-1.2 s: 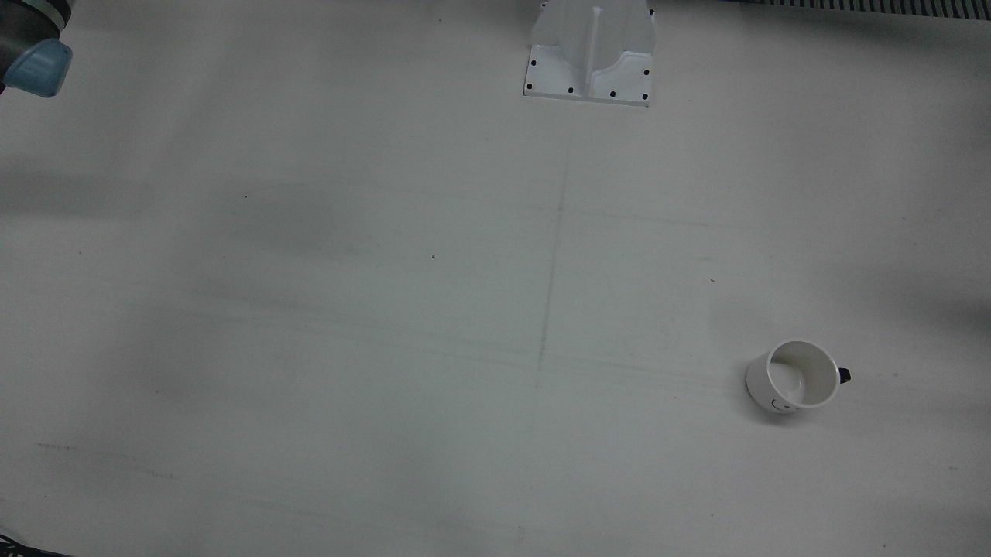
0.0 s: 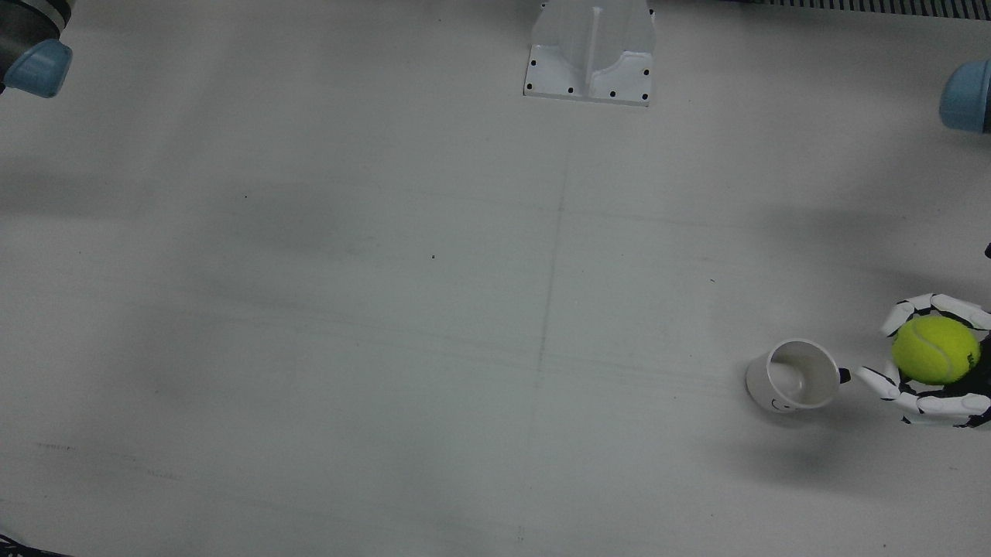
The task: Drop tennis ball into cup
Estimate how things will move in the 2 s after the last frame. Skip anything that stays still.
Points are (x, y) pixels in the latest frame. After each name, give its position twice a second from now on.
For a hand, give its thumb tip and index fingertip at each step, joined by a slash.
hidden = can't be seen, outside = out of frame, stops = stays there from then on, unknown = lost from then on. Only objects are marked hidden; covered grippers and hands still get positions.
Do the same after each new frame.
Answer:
yellow-green tennis ball: (935, 350) (901, 339) (867, 350) (832, 365) (798, 380)
white and black robot hand: (886, 331)/(861, 371) (853, 315)/(837, 421) outside outside outside

